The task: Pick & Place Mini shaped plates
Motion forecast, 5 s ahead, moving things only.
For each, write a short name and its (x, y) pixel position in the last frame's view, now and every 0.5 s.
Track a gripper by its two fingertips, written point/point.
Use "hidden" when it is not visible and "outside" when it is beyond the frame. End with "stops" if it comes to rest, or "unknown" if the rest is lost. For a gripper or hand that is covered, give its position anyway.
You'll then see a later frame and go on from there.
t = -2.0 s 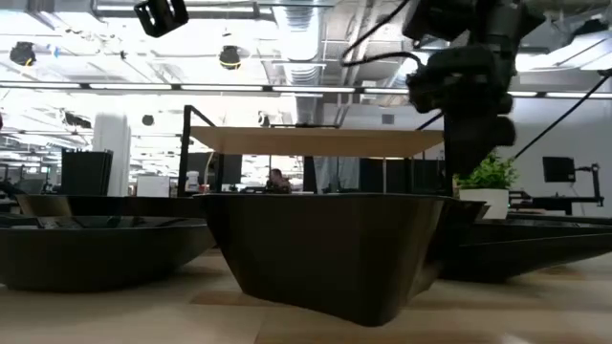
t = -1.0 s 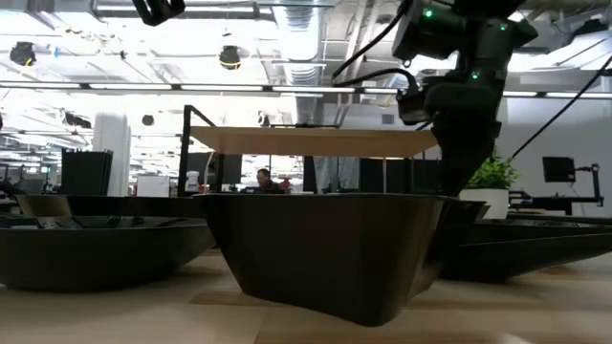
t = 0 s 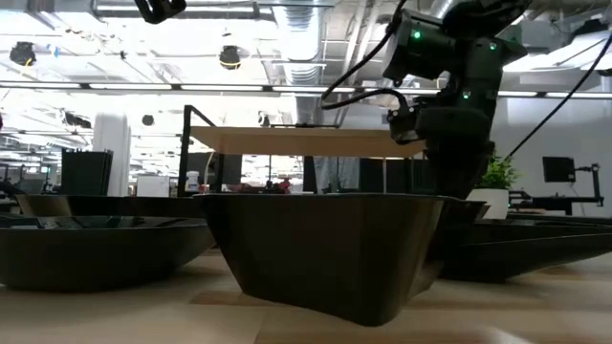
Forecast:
small black square bowl: hidden hidden hidden hidden (430, 204) (421, 180) (400, 129) (363, 65) (353, 57) (357, 69) (362, 78)
robot's right gripper: (436, 222)/(438, 222) (432, 216)/(434, 217) (433, 217)/(434, 217) (435, 217)/(435, 217) (432, 198)/(432, 198) (431, 181)/(432, 181) (404, 117)/(404, 117) (366, 52)/(366, 53) (357, 50)/(357, 51) (369, 68)/(369, 68) (372, 71)/(373, 71)

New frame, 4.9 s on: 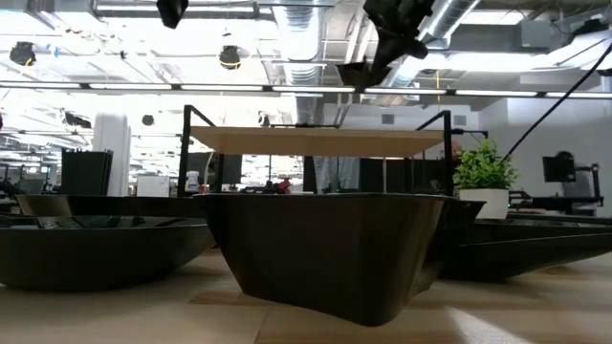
small black square bowl: (362, 75) (361, 86) (371, 121) (381, 126) (384, 126) stops
robot's right gripper: (373, 71)/(373, 72) (374, 85)/(374, 85) (380, 121)/(381, 121) (398, 123)/(398, 123) (393, 122)/(393, 122) (392, 122)/(392, 122) (393, 122)/(393, 122) (394, 121)/(395, 122) (394, 121)/(396, 123) (389, 96)/(392, 98) (380, 24)/(381, 27)

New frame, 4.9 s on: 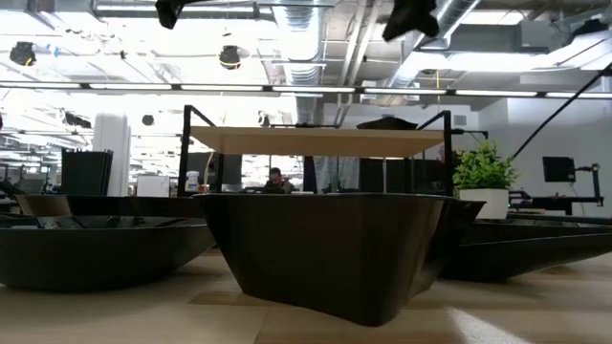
robot's left gripper: outside outside outside outside (99, 48)/(97, 31) (60, 126)/(68, 118) (64, 158)/(73, 152) (62, 174)/(72, 169) (74, 174)/(85, 170) (69, 188)/(79, 184) (71, 187)/(81, 183)
robot's right gripper: (382, 38)/(384, 41) outside outside (374, 21)/(371, 27) (375, 27)/(372, 33) stops

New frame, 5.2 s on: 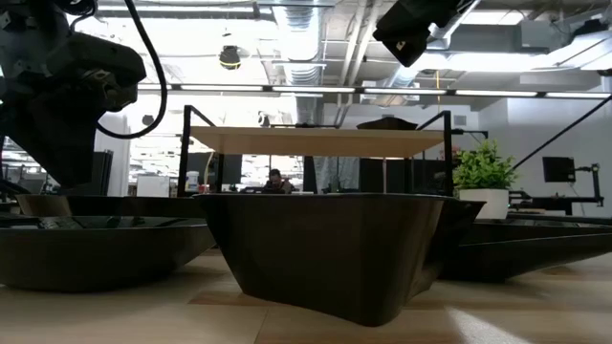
robot's left gripper: (72, 187)/(82, 182) (78, 188)/(88, 184) (75, 198)/(86, 194) (76, 199)/(87, 194) (78, 198)/(89, 193) (84, 198)/(95, 193) (81, 204)/(92, 200) (84, 203)/(95, 199) (82, 204)/(93, 199) (83, 203)/(92, 199) (88, 201)/(88, 201)

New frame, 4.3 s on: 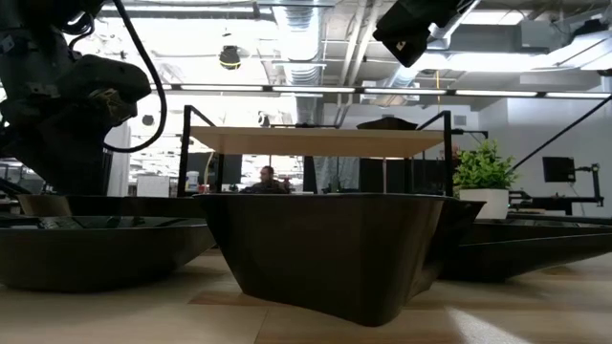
small black square bowl: (90, 221) (91, 220) (92, 219) (98, 205) (105, 153) (158, 74) (200, 43) (243, 11) (252, 29) (260, 46) (260, 61)
robot's left gripper: (82, 204)/(93, 199) (86, 202)/(89, 200) (89, 200)/(90, 200) (95, 183)/(95, 183) (105, 150)/(105, 150) (150, 91)/(151, 91) (199, 68)/(199, 68) (233, 26)/(233, 26) (254, 34)/(254, 34) (252, 55)/(252, 55) (247, 68)/(247, 68)
robot's right gripper: (376, 29)/(373, 35) (376, 29)/(373, 35) (376, 29)/(373, 35) (376, 29)/(373, 35) (376, 29)/(373, 35) (372, 23)/(369, 30) outside/(352, 3) outside outside outside outside

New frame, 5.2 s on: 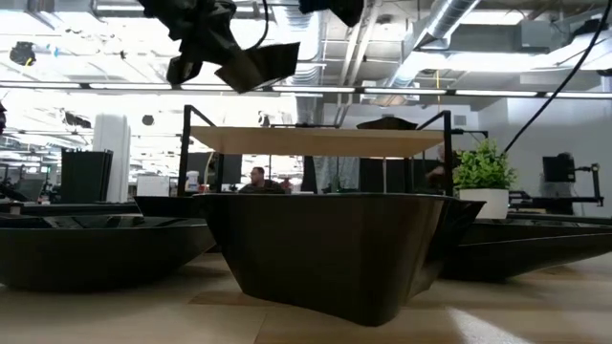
small black square bowl: (258, 67) (254, 85) (250, 96) (249, 96) (249, 96) (249, 95) (250, 94) (252, 93) (254, 91) (257, 87) (260, 84)
robot's left gripper: (246, 73)/(246, 73) (243, 91)/(243, 91) (241, 93)/(241, 93) (240, 90)/(240, 90) (240, 91)/(240, 90) (241, 90)/(241, 90) (241, 90)/(241, 89) (241, 89)/(241, 89) (246, 85)/(246, 85) (251, 79)/(251, 79) (250, 80)/(251, 79)
robot's right gripper: (298, 1)/(298, 7) (298, 15)/(301, 20) (294, 32)/(297, 37) (265, 35)/(270, 39) (275, 45)/(283, 52) (277, 47)/(289, 57) (269, 62)/(283, 68) (274, 71)/(285, 75) stops

